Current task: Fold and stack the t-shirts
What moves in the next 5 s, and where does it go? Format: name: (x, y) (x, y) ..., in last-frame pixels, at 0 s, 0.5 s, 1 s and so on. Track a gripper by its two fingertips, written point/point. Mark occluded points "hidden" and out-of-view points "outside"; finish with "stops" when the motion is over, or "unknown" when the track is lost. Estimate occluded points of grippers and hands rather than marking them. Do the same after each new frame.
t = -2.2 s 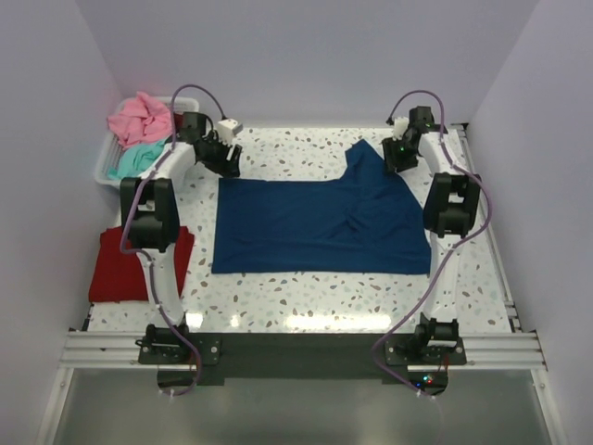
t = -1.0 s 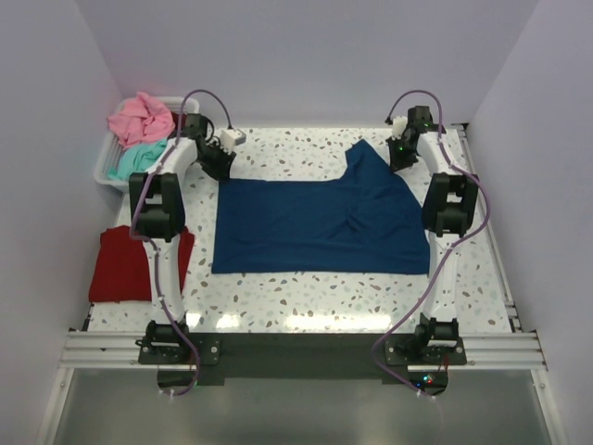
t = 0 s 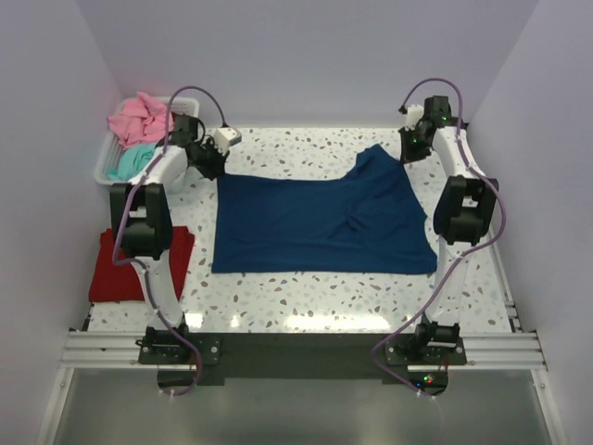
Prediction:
navy blue t-shirt: (329, 220) (328, 224) (327, 232) (327, 237) (328, 238) (328, 238) (328, 238) (326, 233) (324, 225) (325, 228) (327, 234)
robot's left gripper: (225, 174)/(225, 174) (221, 181)/(221, 181) (218, 196)/(218, 196) (218, 210)/(218, 210) (221, 231)/(221, 231) (221, 227)/(221, 227) (222, 225)/(222, 225) (223, 218)/(223, 218) (226, 165)/(226, 165) (224, 188)/(224, 188) (219, 193)/(219, 193)
robot's right gripper: (402, 162)/(402, 162) (416, 166)/(416, 166) (422, 193)/(422, 193) (421, 215)/(421, 215) (417, 235)/(418, 235) (419, 223)/(420, 223) (424, 220)/(424, 220) (423, 218)/(423, 218) (424, 177)/(425, 177) (423, 193)/(423, 193) (424, 206)/(425, 206)

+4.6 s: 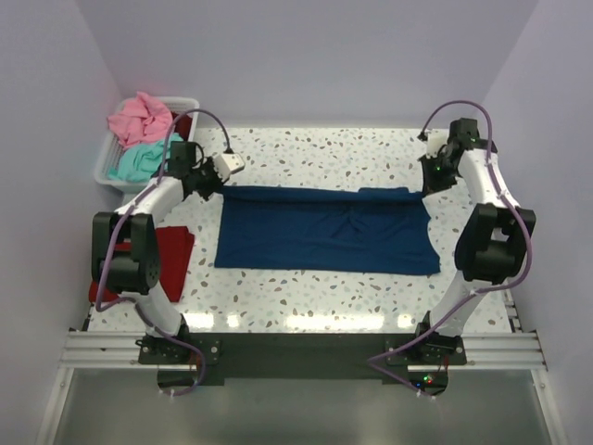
robot's left gripper: (220, 186)/(220, 186) (219, 201)/(219, 201) (219, 213)/(219, 213) (218, 203)/(218, 203) (220, 218)/(220, 218) (222, 212)/(224, 221) (300, 154)/(307, 166) (353, 186)/(361, 195) (357, 193)/(366, 202) (366, 196)/(367, 197) (364, 196)/(364, 196)
robot's right gripper: (425, 194)/(425, 194) (422, 219)/(422, 219) (419, 231)/(420, 231) (424, 211)/(424, 211) (421, 229)/(421, 229) (417, 239)/(422, 238) (418, 198)/(427, 197) (404, 199)/(414, 201) (401, 199)/(410, 200) (403, 200)/(404, 200) (406, 189)/(406, 189)

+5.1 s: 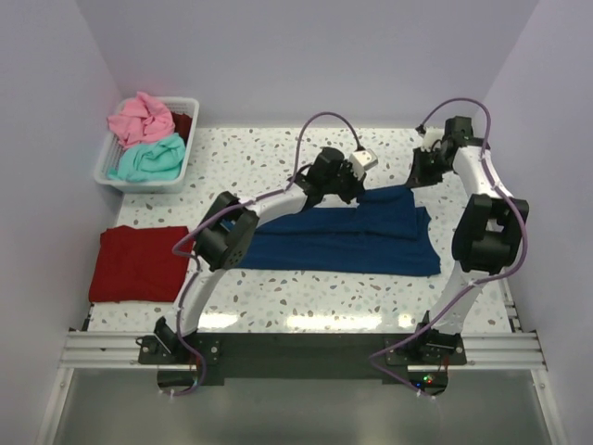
navy blue t-shirt: (330, 235) (327, 239) (327, 239) (327, 239) (327, 239) (327, 239) (327, 239) (327, 239) (320, 233) (308, 223) (296, 212)
robot's left gripper: (366, 192)/(366, 192) (365, 209)/(365, 209) (366, 243)/(366, 243) (366, 251)/(366, 251) (365, 249)/(365, 249) (361, 226)/(361, 226) (331, 217)/(337, 226) (288, 210)/(292, 216) (272, 236)/(275, 241) (260, 219)/(266, 227) (270, 252)/(272, 259)
robot's right gripper: (407, 187)/(407, 187) (408, 214)/(408, 214) (411, 237)/(411, 237) (414, 245)/(415, 245) (413, 252)/(413, 252) (409, 228)/(409, 228) (405, 220)/(415, 217) (394, 229)/(400, 227) (392, 240)/(398, 238) (347, 166)/(352, 161) (342, 135)/(359, 120)

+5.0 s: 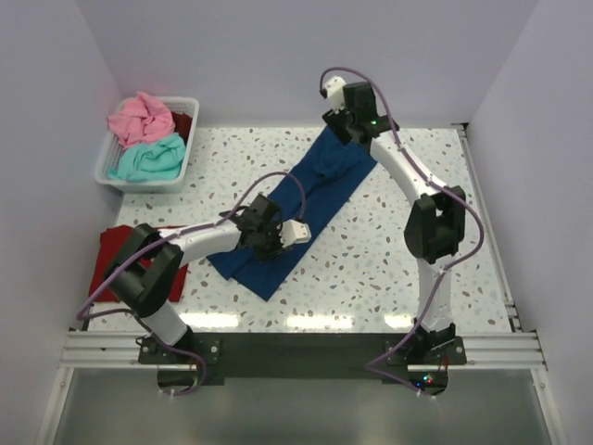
navy blue t-shirt: (296, 211) (323, 224) (343, 235) (341, 233) (338, 227) (336, 220) (335, 219) (335, 219) (335, 218) (333, 214) (330, 204)
robot's left gripper: (271, 251)/(273, 259) (350, 278)/(351, 286) (318, 198)/(323, 205) (321, 189)/(326, 193) (312, 173)/(319, 179) (293, 147)/(308, 173) (290, 255)/(284, 287) (307, 290)/(299, 307) (311, 295)/(307, 301) (305, 302)/(304, 303) (310, 246)/(310, 247)
robot's right gripper: (345, 132)/(364, 117) (379, 153)/(403, 142) (367, 192)/(377, 188) (356, 198)/(364, 194) (351, 179)/(363, 174) (353, 147)/(378, 128) (366, 274)/(363, 243) (374, 312)/(368, 300) (374, 307)/(369, 300) (366, 301)/(365, 300) (355, 256)/(355, 256)

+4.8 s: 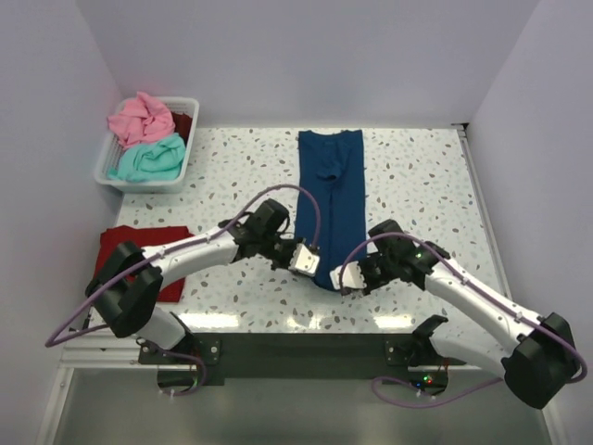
navy blue t-shirt: (331, 208) (330, 196) (331, 188) (330, 187) (330, 186) (330, 185) (330, 185) (330, 185) (330, 186) (331, 184) (332, 169)
robot's left gripper: (307, 267)/(307, 268) (313, 213)/(313, 214) (309, 188)/(309, 189) (309, 188)/(308, 188) (308, 185)/(308, 186) (309, 184)/(309, 186) (285, 164)/(290, 181) (299, 216)/(296, 232) (302, 228)/(299, 237) (298, 226)/(298, 227) (298, 199)/(298, 200)
robot's right gripper: (356, 277)/(356, 277) (352, 221)/(352, 220) (349, 195)/(349, 195) (354, 192)/(354, 192) (358, 194)/(358, 193) (358, 193)/(358, 193) (362, 190)/(364, 177) (352, 237)/(351, 230) (355, 244)/(354, 236) (355, 234)/(355, 233) (361, 207)/(361, 207)

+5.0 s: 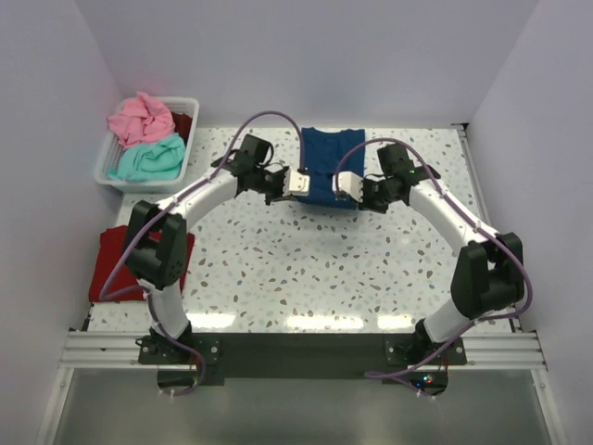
navy blue t-shirt: (332, 169) (329, 237) (324, 239) (328, 245) (328, 250) (328, 250) (328, 252) (325, 275) (325, 281) (326, 278) (326, 275)
robot's left gripper: (298, 199)/(298, 200) (291, 235)/(291, 236) (298, 205)/(298, 205) (296, 232)/(296, 232) (296, 212)/(298, 223) (327, 210)/(326, 225) (327, 230)/(327, 232) (319, 264)/(319, 264) (326, 254)/(326, 254) (324, 245)/(324, 245) (326, 236)/(326, 236)
robot's right gripper: (361, 208)/(361, 207) (370, 242)/(370, 241) (361, 225)/(361, 225) (358, 221)/(358, 221) (364, 228)/(364, 213) (341, 200)/(343, 199) (325, 214)/(327, 213) (323, 245)/(324, 245) (322, 244)/(322, 243) (323, 256)/(323, 256) (323, 253)/(323, 253)

